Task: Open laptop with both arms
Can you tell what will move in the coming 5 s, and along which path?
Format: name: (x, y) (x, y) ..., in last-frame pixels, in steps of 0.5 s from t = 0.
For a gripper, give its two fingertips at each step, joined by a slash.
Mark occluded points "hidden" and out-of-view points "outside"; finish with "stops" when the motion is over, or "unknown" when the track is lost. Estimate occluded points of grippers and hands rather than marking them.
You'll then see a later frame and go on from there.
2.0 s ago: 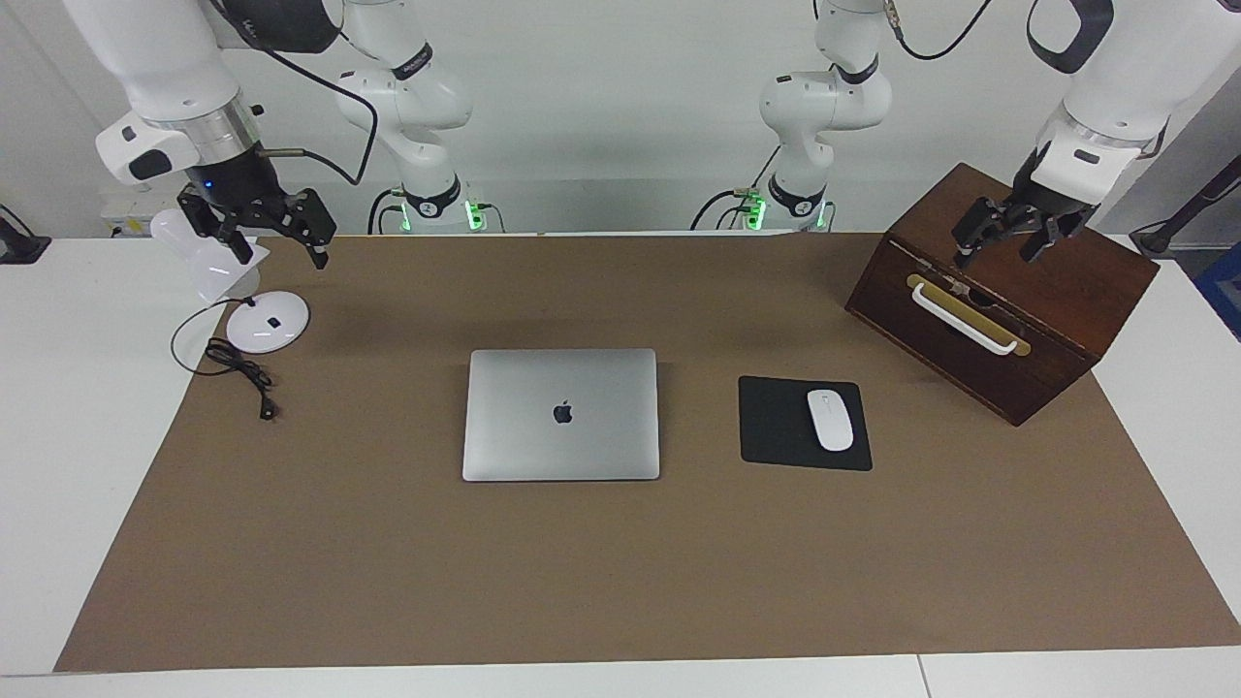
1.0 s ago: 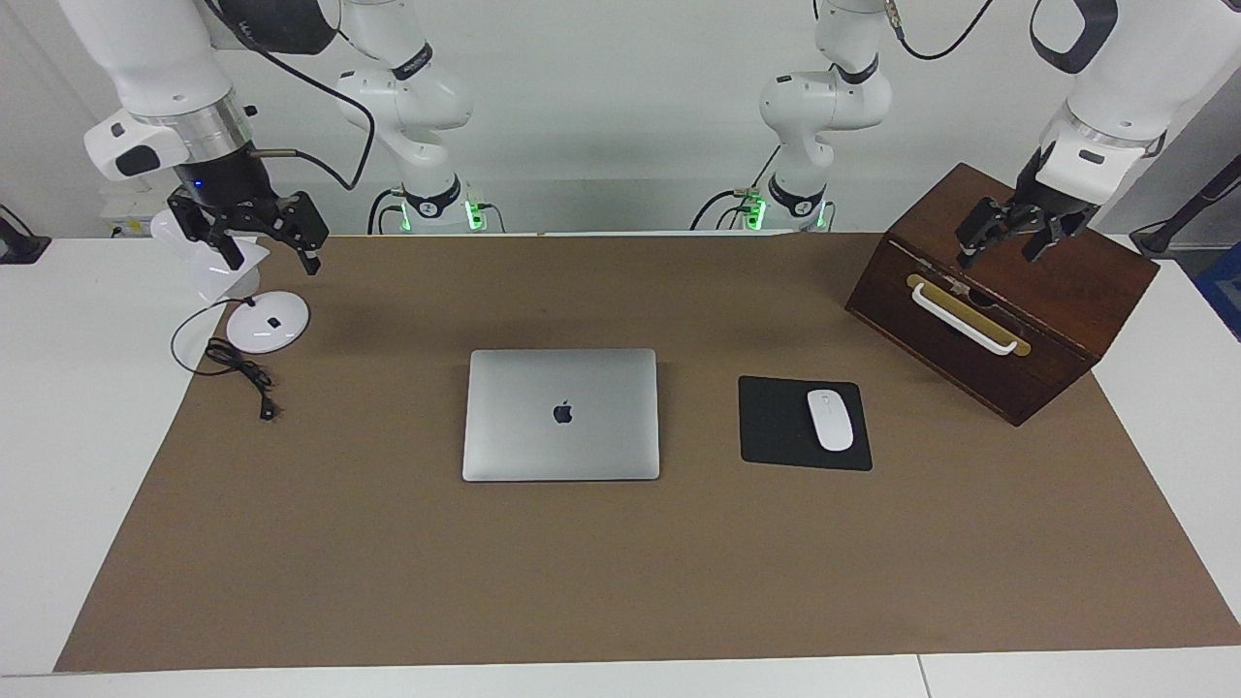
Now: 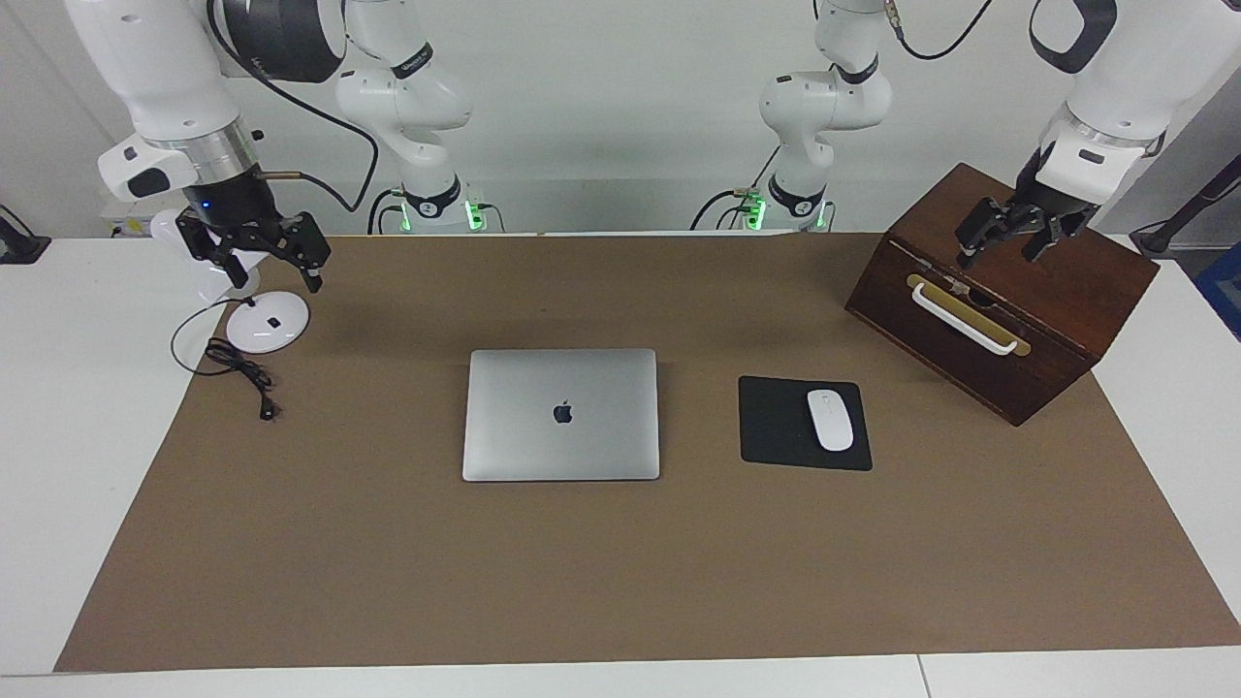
robot's left gripper: (967, 263)/(1027, 255) (975, 268)/(1016, 262) (997, 272)/(998, 272) (1000, 303)/(1001, 303) (955, 336)/(956, 336) (885, 348)/(885, 348) (804, 355)/(805, 355) (749, 362)/(749, 362) (708, 358)/(709, 358) (661, 350)/(661, 350) (641, 353)/(642, 354)
robot's right gripper: (244, 283)/(313, 288) (270, 300)/(335, 301) (312, 309)/(364, 300) (391, 314)/(436, 296) (440, 311)/(479, 291) (490, 310)/(522, 294) (508, 308)/(530, 299) (526, 308)/(539, 310) (527, 328)/(540, 335) (531, 336)/(547, 344) (544, 350)/(562, 359)

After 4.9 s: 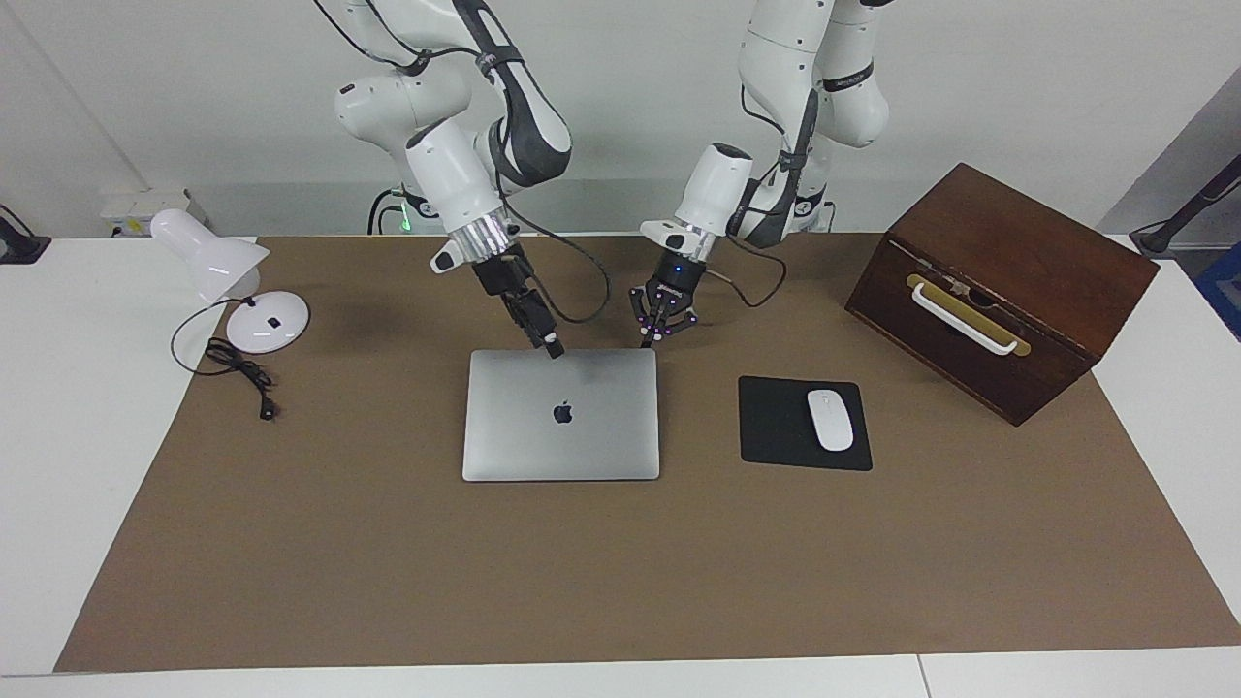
robot's left gripper: (643, 351)/(644, 351) (633, 365)/(634, 365) (635, 373)/(635, 373) stops
robot's right gripper: (540, 346)/(557, 356) (548, 356)/(566, 367) (558, 354)/(574, 368) (563, 349)/(579, 363) (581, 333)/(597, 347) (573, 337)/(589, 351) (554, 347)/(570, 361) (546, 355)/(562, 369) (544, 365)/(561, 379) (553, 369)/(569, 380) (537, 385)/(553, 392)

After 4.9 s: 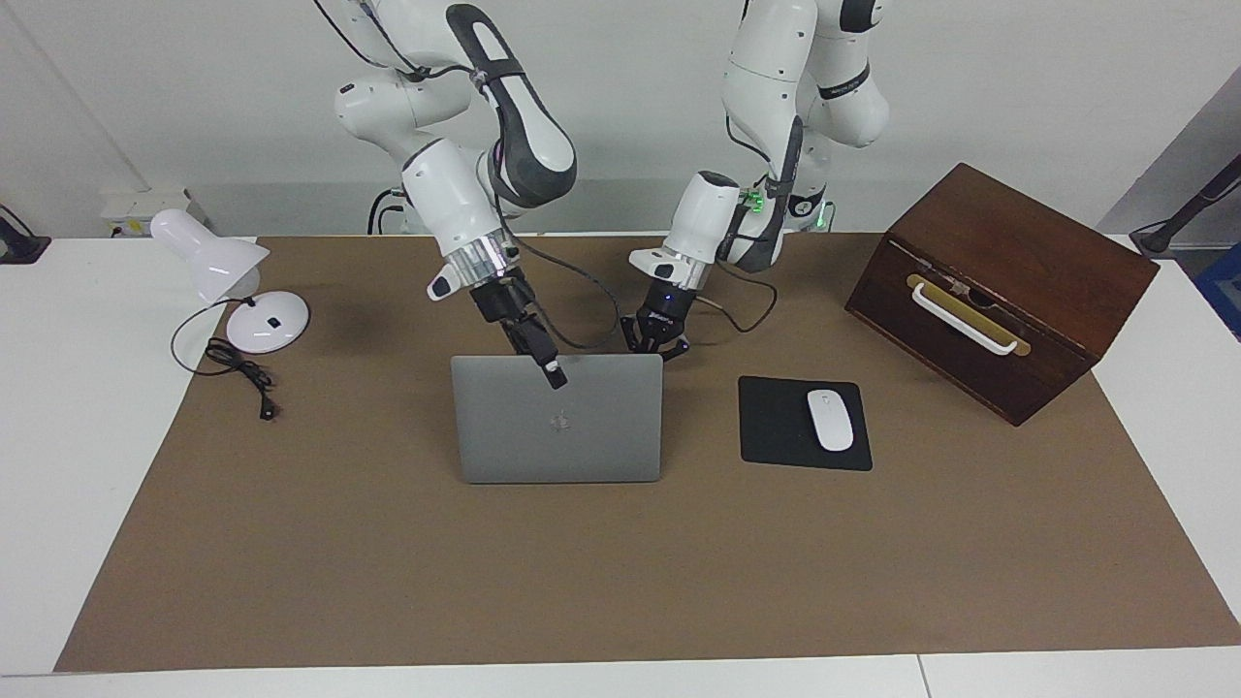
robot's left gripper: (637, 379)/(637, 379) (637, 379)/(637, 379) (637, 379)/(637, 379) (637, 379)/(637, 379) (637, 379)/(637, 379) (637, 379)/(637, 379) (640, 386)/(640, 386) (650, 396)/(650, 396) (651, 393)/(652, 394) (675, 374)/(676, 374) (711, 362)/(711, 362)
robot's right gripper: (545, 379)/(561, 386) (514, 403)/(528, 411) (502, 416)/(514, 423) (488, 433)/(499, 441) (485, 450)/(496, 461) (516, 449)/(525, 456) (610, 398)/(610, 402) (548, 319)/(560, 330) (373, 245)/(417, 252) (267, 250)/(330, 257) (263, 276)/(324, 281)

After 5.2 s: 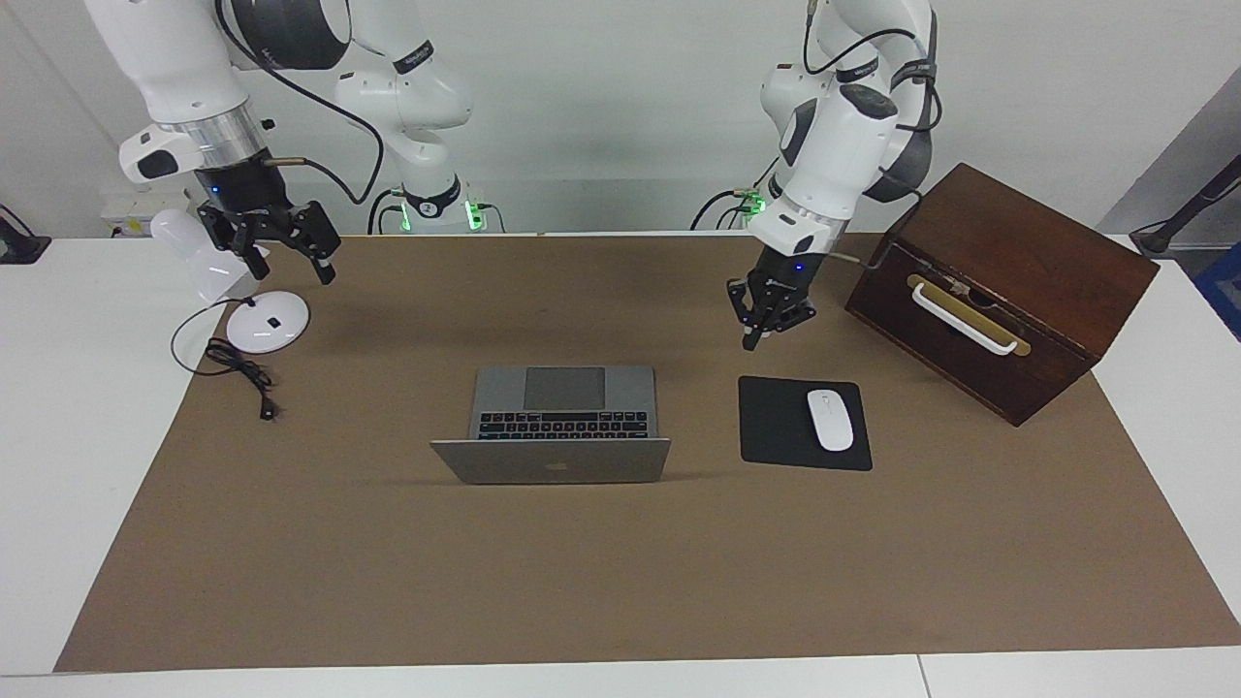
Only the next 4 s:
robot's left gripper: (747, 348)/(747, 348) (813, 309)/(822, 310) (841, 291)/(899, 297) (916, 267)/(980, 270) (954, 250)/(1017, 249) (958, 230)/(1020, 230) (953, 240)/(1014, 238) stops
robot's right gripper: (265, 276)/(327, 280) (257, 271)/(326, 276) (247, 268)/(319, 271) (233, 271)/(304, 276) stops

